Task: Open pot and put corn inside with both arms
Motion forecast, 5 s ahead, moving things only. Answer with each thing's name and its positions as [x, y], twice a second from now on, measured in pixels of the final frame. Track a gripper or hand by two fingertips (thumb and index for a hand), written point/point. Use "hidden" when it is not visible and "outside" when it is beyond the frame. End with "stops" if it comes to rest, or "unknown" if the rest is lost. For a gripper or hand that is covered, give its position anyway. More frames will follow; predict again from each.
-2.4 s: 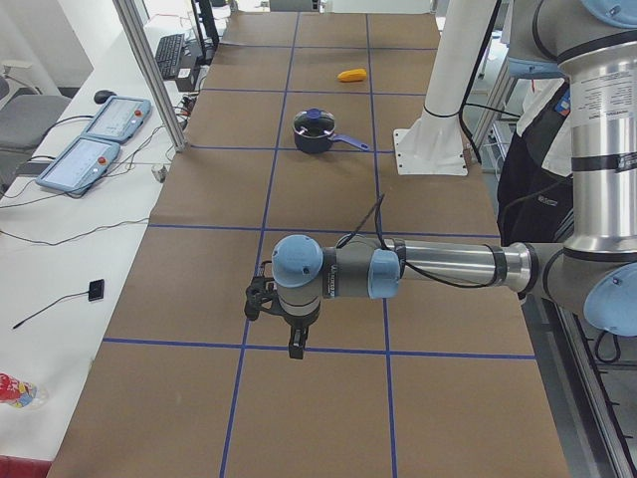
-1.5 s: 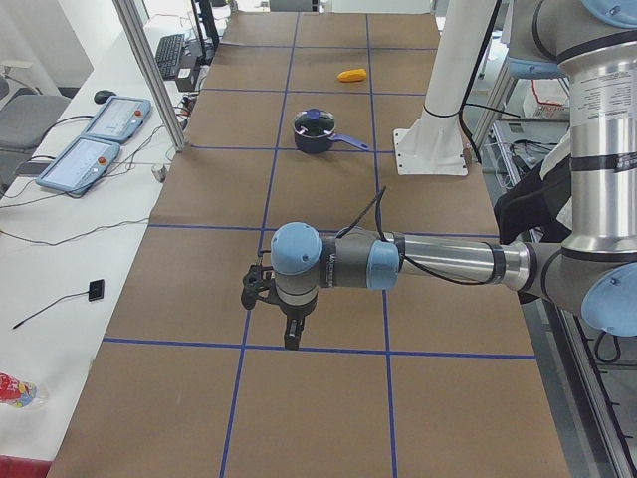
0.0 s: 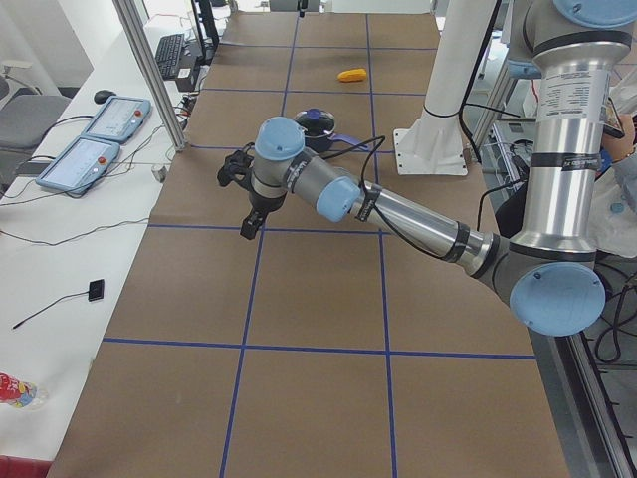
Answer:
human hand: [603, 116]/[622, 116] [599, 112]/[624, 118] [596, 109]/[625, 119] [593, 106]/[626, 119] [592, 105]/[625, 118] [591, 105]/[624, 117] [593, 106]/[625, 118] [591, 108]/[624, 120] [588, 112]/[622, 123] stops
robot's left gripper: [251, 236]/[269, 210] [276, 186]/[286, 164] [302, 141]/[306, 123] [310, 117]/[308, 101] [312, 114]/[308, 100] [314, 119]/[311, 106] [314, 122]/[313, 108] [315, 124]/[315, 110] [316, 123]/[316, 113] [316, 118]/[316, 108] [307, 124]/[310, 113]

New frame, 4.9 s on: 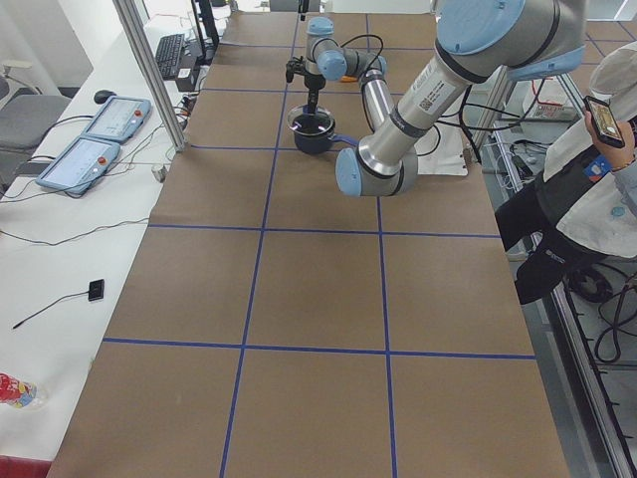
glass lid with blue knob: [310, 118] [298, 144] [300, 191] [314, 239] [325, 276] [330, 293] [330, 299] stops
human hand: [587, 113]/[621, 123] [591, 115]/[625, 125] [590, 117]/[624, 126] [588, 114]/[610, 110] [587, 112]/[601, 100] outside outside outside outside outside outside
robot's left gripper: [311, 120]/[313, 109] [297, 145]/[303, 134] [295, 190]/[306, 179] [310, 245]/[323, 232] [321, 283]/[334, 269] [326, 299]/[339, 284] [326, 303]/[338, 288] [322, 304]/[336, 287] [316, 299]/[333, 277] [289, 307]/[304, 280] [282, 329]/[291, 297]
robot's right gripper: [302, 24]/[299, 18] [302, 26]/[300, 19] [302, 26]/[300, 19] [302, 26]/[300, 20] [302, 26]/[300, 19] [302, 26]/[300, 19] [302, 27]/[300, 20] [302, 27]/[300, 20] [302, 28]/[300, 21] [311, 34]/[310, 28] [323, 43]/[322, 36]

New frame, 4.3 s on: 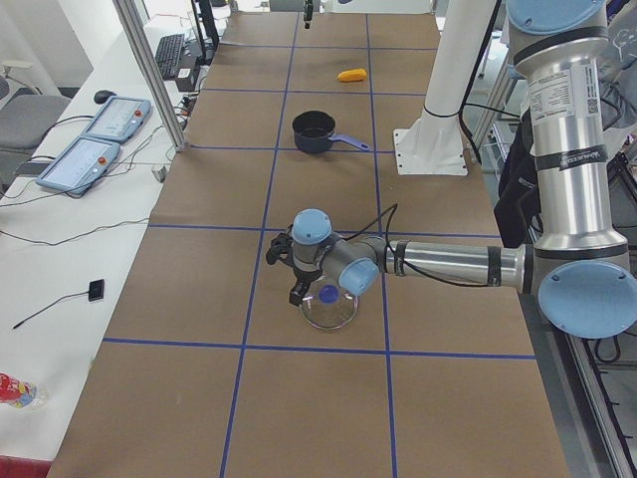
yellow corn cob: [351, 75] [351, 75] [351, 75] [351, 75] [350, 74] [348, 73] [342, 76] [328, 85] [313, 95] [311, 111] [316, 131]
robot's left gripper: [298, 302]/[313, 276] [284, 325]/[295, 294] [279, 331]/[287, 298] [279, 331]/[286, 298] [280, 332]/[288, 298] [281, 332]/[289, 298] [282, 333]/[289, 299] [282, 333]/[290, 300] [285, 336]/[291, 302] stops
robot's right gripper: [306, 32]/[305, 26] [319, 39]/[318, 32] [332, 57]/[332, 49] [344, 76]/[343, 66] [351, 82]/[349, 72] [352, 83]/[351, 78] [343, 80]/[343, 76] [323, 87]/[323, 83] [309, 98]/[310, 93] [303, 117]/[306, 112] [303, 125]/[308, 116]

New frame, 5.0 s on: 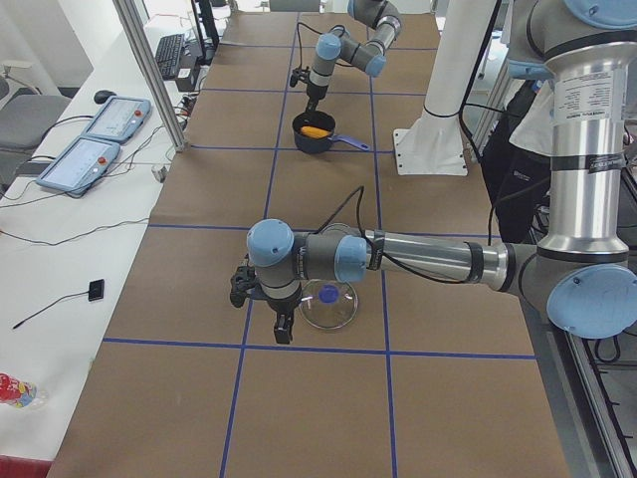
robot's left gripper: [288, 338]/[294, 304] [294, 345]/[299, 310] [298, 346]/[303, 311] [294, 341]/[303, 306] [301, 338]/[311, 304] [306, 340]/[316, 306] [308, 344]/[318, 310] stops
robot's right gripper: [303, 125]/[308, 116] [301, 112]/[307, 101] [288, 82]/[291, 70] [281, 44]/[279, 33] [299, 18]/[297, 9] [319, 10]/[320, 2] stops

